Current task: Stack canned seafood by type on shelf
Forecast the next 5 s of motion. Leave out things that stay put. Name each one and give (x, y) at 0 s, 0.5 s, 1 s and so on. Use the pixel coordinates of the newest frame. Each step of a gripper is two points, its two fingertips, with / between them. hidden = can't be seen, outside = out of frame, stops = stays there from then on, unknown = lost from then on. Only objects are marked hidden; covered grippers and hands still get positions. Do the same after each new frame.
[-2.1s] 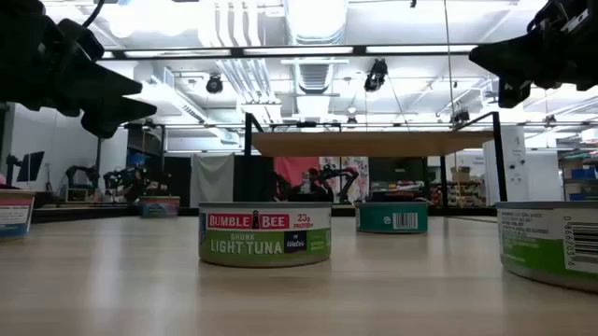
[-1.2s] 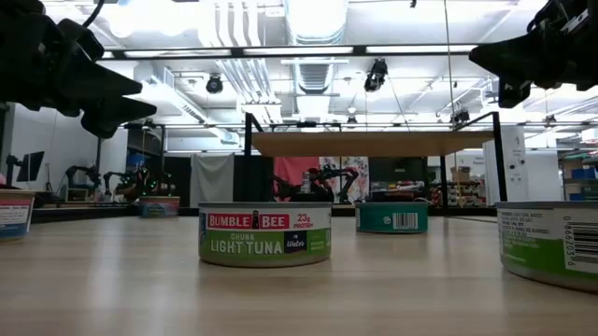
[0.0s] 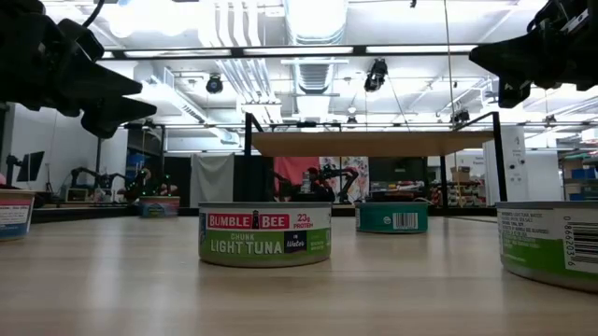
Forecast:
robot's left gripper: (154, 109)/(141, 91) (154, 109)/(141, 91) (154, 109)/(141, 91) (159, 53)/(148, 17) (157, 52)/(149, 18) (157, 57)/(152, 24) (174, 17)/(174, 15) outside outside outside outside
robot's right gripper: (468, 80)/(468, 80) (468, 80)/(468, 80) (463, 40)/(463, 41) outside (451, 7)/(451, 7) outside outside (440, 22)/(440, 23) (425, 35)/(424, 36) (429, 86)/(429, 86) (430, 154)/(430, 154)

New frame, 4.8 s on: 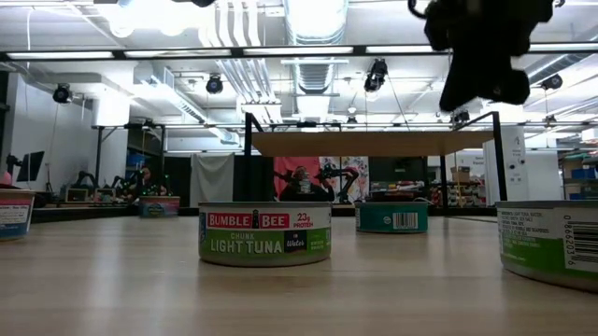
teal seafood can: (392, 217) (392, 217) (390, 217) (397, 218) (402, 218) (404, 219) (424, 209) (466, 193) (490, 192) (478, 192) (468, 193)
robot's left gripper: outside outside (240, 18)/(240, 18) (267, 15)/(267, 15) (290, 27)/(290, 27) (290, 26)/(290, 26) (289, 29)/(289, 29) (289, 30)/(289, 30) (288, 31)/(288, 31) outside outside
robot's right gripper: (440, 130)/(441, 130) (408, 189)/(408, 189) (410, 218)/(410, 218) (409, 207)/(409, 208) (436, 195)/(437, 195) (435, 215)/(435, 215) (461, 234)/(461, 234) (498, 234)/(498, 234) (511, 104)/(511, 104) (494, 64)/(501, 68) (426, 150)/(476, 159)

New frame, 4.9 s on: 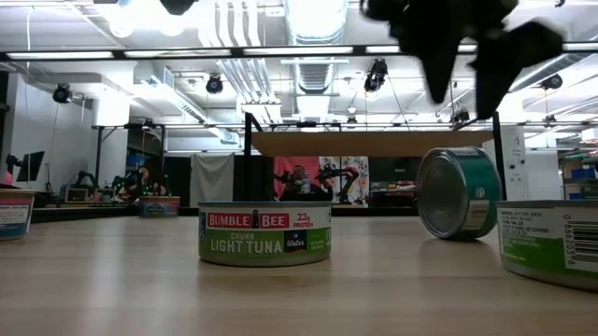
teal seafood can: (460, 193) (500, 192) (541, 191) hidden hidden hidden hidden (594, 187) hidden hidden hidden
robot's right gripper: (435, 131)/(480, 143) (424, 179)/(468, 182) (429, 188)/(446, 190) (454, 119)/(456, 120) outside outside outside outside outside (575, 141)/outside outside

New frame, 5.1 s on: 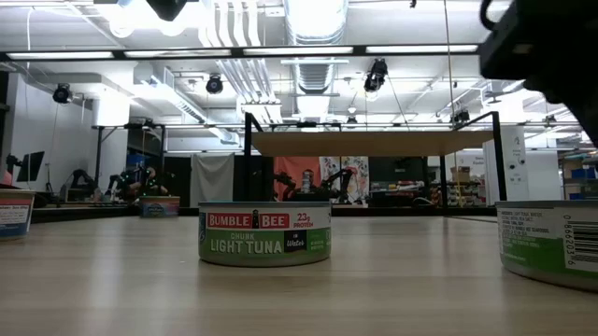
teal seafood can: hidden (596, 142) (486, 92) (375, 71) (349, 100) (347, 118) (345, 125) (344, 130) (344, 130) (351, 130) (366, 130)
green tuna can with barcode: (572, 245) (561, 246) stops
robot's right gripper: outside outside (467, 78)/(490, 84) (349, 73)/(360, 81) (341, 112)/(350, 118) (338, 120)/(350, 129) (348, 122)/(370, 134) (348, 92)/(358, 99) (343, 122)/(343, 122) (355, 137)/(355, 137) (389, 134)/(389, 134)

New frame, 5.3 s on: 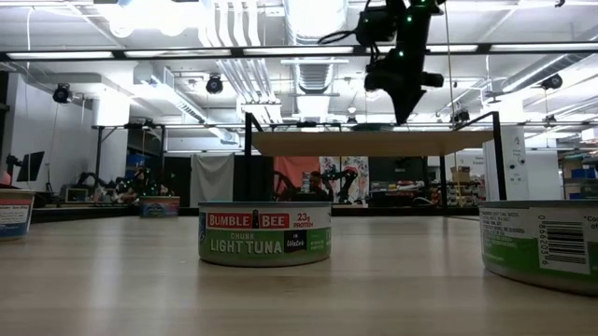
teal seafood can: (372, 130) (372, 130) (390, 130) (414, 132) (418, 132) (422, 132) (426, 133) (426, 133) (426, 133) (426, 133) hidden
robot's left gripper: outside outside outside outside outside outside outside (172, 23)/(172, 23) (208, 27)/(208, 27) (223, 89)/(223, 89) (221, 140)/(221, 140)
robot's right gripper: (399, 128)/(399, 128) (366, 132)/(366, 132) (398, 137)/(398, 137) (421, 138)/(421, 138) (430, 137)/(430, 137) (410, 92)/(410, 92) (392, 13)/(392, 13) outside (359, 21)/(359, 21) (338, 132)/(338, 132) (322, 185)/(323, 186)

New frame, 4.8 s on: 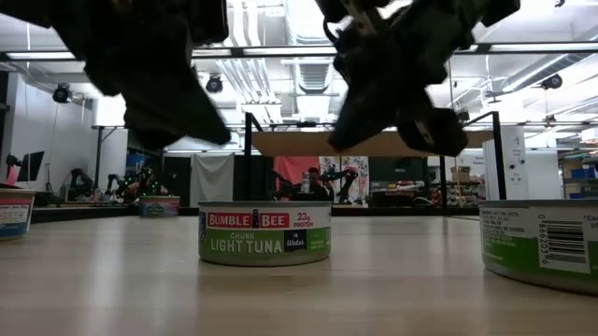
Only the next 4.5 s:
green Bumble Bee tuna can: (264, 233) (264, 233) (264, 233) (264, 233) (263, 235) (256, 235) (243, 234) (228, 233) (212, 232) (204, 231)
robot's left gripper: (223, 139)/(223, 139) (221, 151)/(221, 151) (211, 123)/(211, 123) (229, 175)/(229, 175) (209, 204)/(209, 204) (204, 212)/(204, 212) (181, 222)/(181, 222) (164, 229)/(164, 229) (166, 205)/(166, 205) (164, 170)/(164, 170)
robot's right gripper: (326, 164)/(326, 164) (309, 198)/(322, 209) (299, 190)/(331, 216) (302, 191)/(335, 219) (305, 210)/(339, 236) (300, 208)/(337, 238) (280, 189)/(327, 233) (278, 189)/(325, 233) (272, 183)/(321, 230) (274, 185)/(322, 232)

